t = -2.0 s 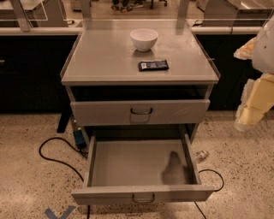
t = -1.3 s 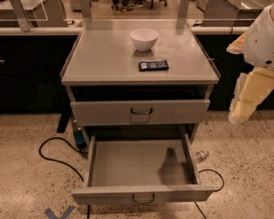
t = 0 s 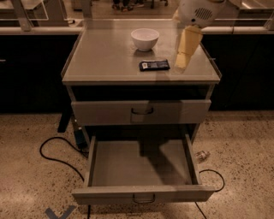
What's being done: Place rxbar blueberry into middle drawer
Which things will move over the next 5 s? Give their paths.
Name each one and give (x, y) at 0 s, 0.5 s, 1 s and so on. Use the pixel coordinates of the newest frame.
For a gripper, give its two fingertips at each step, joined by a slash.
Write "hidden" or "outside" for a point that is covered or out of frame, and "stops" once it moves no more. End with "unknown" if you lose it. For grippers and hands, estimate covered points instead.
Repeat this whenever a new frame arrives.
robot gripper with yellow fingers: (179, 70)/(173, 19) (186, 68)/(186, 18) (200, 62)/(211, 20) (191, 67)/(199, 27) (182, 71)/(188, 33) (171, 76)/(175, 41) (156, 84)/(157, 50) (154, 80)/(156, 46) (155, 82)/(155, 48) (153, 82)/(152, 48) (146, 79)/(145, 44)

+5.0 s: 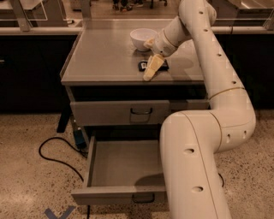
robot gripper with yellow fingers: (146, 79)/(145, 44) (146, 81)/(144, 47) (143, 81)/(140, 48) (140, 76)/(137, 40) (140, 66)/(138, 26) (140, 56)/(138, 11) (151, 48)/(153, 1) (174, 39)/(184, 0) (182, 44)/(194, 6) (181, 54)/(193, 15) (179, 61)/(190, 26)

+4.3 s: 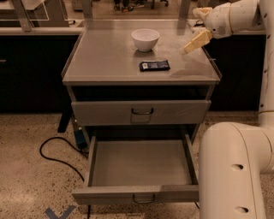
robot gripper with yellow fingers: (182, 52)/(194, 12) (180, 59)/(191, 23) (177, 66)/(188, 34) (175, 71)/(185, 42) (167, 81)/(175, 52) (165, 81)/(171, 55) (163, 83)/(168, 56) (161, 83)/(166, 56) (159, 82)/(166, 57) stops

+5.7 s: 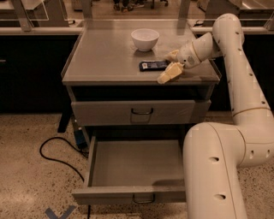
robot gripper with yellow fingers: (159, 81)/(165, 57) (159, 81)/(165, 57) (159, 81)/(165, 57) (162, 83)/(165, 57) (160, 83)/(162, 55) (155, 82)/(156, 53) (154, 81)/(154, 53) (149, 77)/(150, 58) (147, 73)/(148, 61) (147, 72)/(147, 62) (148, 73)/(148, 64)

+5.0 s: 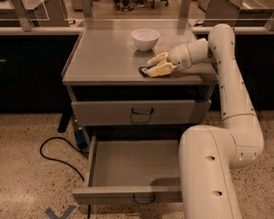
dark blue rxbar: (153, 69) (158, 68) (170, 64) (179, 65) (203, 68) (220, 70) (225, 70) (222, 93) (219, 133) (215, 141) (205, 145)
robot gripper with yellow fingers: (148, 73)/(148, 64) (153, 72)/(152, 63) (166, 68)/(165, 58) (173, 71)/(172, 59) (196, 75)/(195, 60) (213, 78)/(212, 61) (219, 79)/(217, 62) (217, 102)/(213, 86) (219, 142)/(212, 127) (215, 149)/(208, 135) (205, 154)/(196, 139)

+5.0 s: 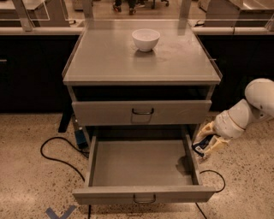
dark blue rxbar: (205, 145) (195, 149) (185, 156) (176, 160) (173, 161) (173, 160) (173, 163) (169, 164) (158, 169) (146, 174) (142, 175)
robot gripper with yellow fingers: (205, 154)/(196, 139) (193, 156)/(187, 143) (182, 164)/(177, 150) (173, 168)/(169, 154) (170, 169)/(166, 156) (169, 167)/(167, 154) (168, 169)/(167, 157) (164, 171)/(164, 158) (153, 175)/(153, 163) (141, 178)/(142, 167) (137, 180)/(138, 169)

